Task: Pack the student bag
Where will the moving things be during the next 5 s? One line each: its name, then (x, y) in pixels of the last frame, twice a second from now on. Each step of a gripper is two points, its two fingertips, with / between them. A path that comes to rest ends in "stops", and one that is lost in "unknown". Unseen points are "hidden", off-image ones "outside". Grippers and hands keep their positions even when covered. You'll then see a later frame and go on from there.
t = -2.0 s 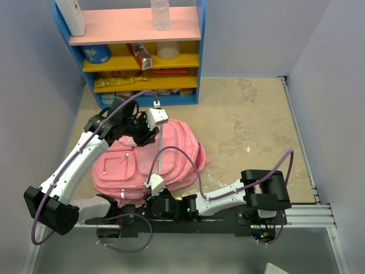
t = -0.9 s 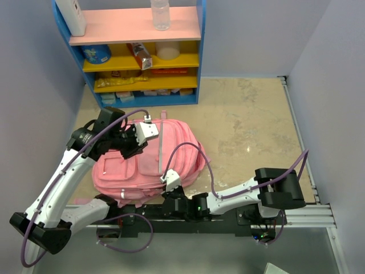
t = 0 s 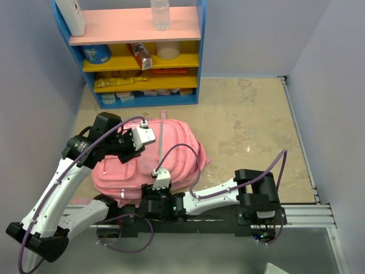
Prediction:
robot's left gripper: (139, 148)/(141, 154) (136, 148)/(138, 155) (137, 149)/(139, 156) (141, 152)/(144, 160) (144, 152)/(147, 159) (145, 150)/(148, 157) (144, 150)/(147, 157) (144, 151)/(147, 157) (144, 152)/(147, 159) (132, 165)/(134, 174) (127, 169)/(130, 179)
robot's right gripper: (143, 194)/(157, 192) (154, 189)/(161, 190) (158, 188)/(164, 188) (158, 190)/(166, 189) (159, 191)/(167, 188) (163, 194)/(172, 191) (164, 191)/(168, 189) (175, 189)/(177, 189) (186, 182)/(188, 182) stops

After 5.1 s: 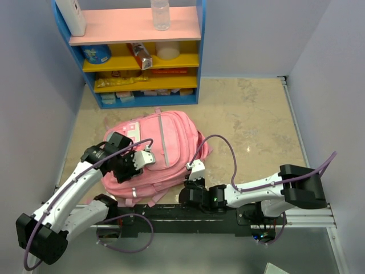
pink backpack: (154, 154) (163, 147) (166, 146) (166, 146) (166, 146) (166, 146) (164, 147) (161, 149) (156, 150) stops
robot's left gripper: (126, 169)/(129, 178) (115, 144)/(120, 151) (136, 127)/(141, 136) (163, 146)/(166, 165) (171, 154)/(171, 176) (171, 163)/(171, 164) (168, 165)/(168, 167) (159, 166)/(158, 167) (144, 163)/(143, 166) (141, 163)/(140, 166) (148, 163)/(147, 165)
robot's right gripper: (186, 183)/(188, 183) (178, 191)/(180, 191) (177, 196)/(179, 195) (177, 196)/(179, 196) (177, 196)/(179, 195) (178, 196)/(179, 195) (190, 188)/(192, 188) (196, 189)/(197, 188) (187, 187)/(189, 186) (198, 165)/(199, 164) (204, 170)/(205, 170)

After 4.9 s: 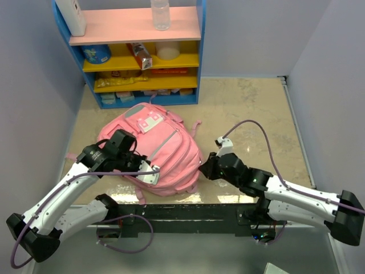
pink backpack: (150, 150) (162, 151) (169, 151) (170, 151) (169, 151) (168, 150) (167, 150) (167, 151) (161, 151) stops
robot's left gripper: (143, 164)/(142, 166) (165, 131)/(160, 155) (183, 150)/(180, 172) (185, 147)/(184, 169) (183, 160)/(183, 162) (179, 161)/(179, 164) (178, 161)/(177, 163) (175, 163)/(174, 165) (158, 166)/(157, 169) (165, 159)/(164, 162) (166, 157)/(166, 159)
robot's right gripper: (201, 167)/(202, 167) (201, 187)/(202, 186) (193, 193)/(194, 193) (189, 194)/(190, 193) (190, 193)/(191, 193) (199, 183)/(200, 183) (205, 180)/(206, 180) (203, 183)/(204, 183) (205, 167)/(217, 167) (186, 182)/(195, 177) (181, 186)/(191, 180)

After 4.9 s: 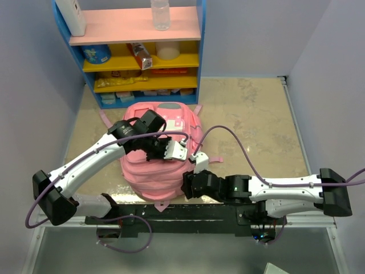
robot's left gripper: (167, 156)/(167, 159) (166, 157)/(165, 159) (165, 156)/(164, 159) (163, 159)/(163, 161) (159, 164)/(159, 166) stops
robot's right gripper: (182, 187)/(192, 182) (181, 186)/(189, 181) (186, 183)/(187, 182) (195, 184)/(195, 183) (205, 158)/(205, 158) (191, 169)/(199, 165) (190, 180)/(198, 175) (189, 181)/(194, 176) (182, 178)/(188, 173) (187, 175)/(188, 174) (198, 163)/(200, 163)

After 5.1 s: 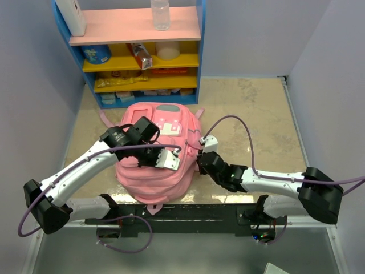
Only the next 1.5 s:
robot's left gripper: (159, 163)/(158, 165) (168, 156)/(164, 166) (168, 124)/(170, 146) (135, 110)/(148, 124)
robot's right gripper: (199, 160)/(200, 159) (199, 150)/(205, 149) (198, 140)/(219, 137) (201, 138)/(222, 135)

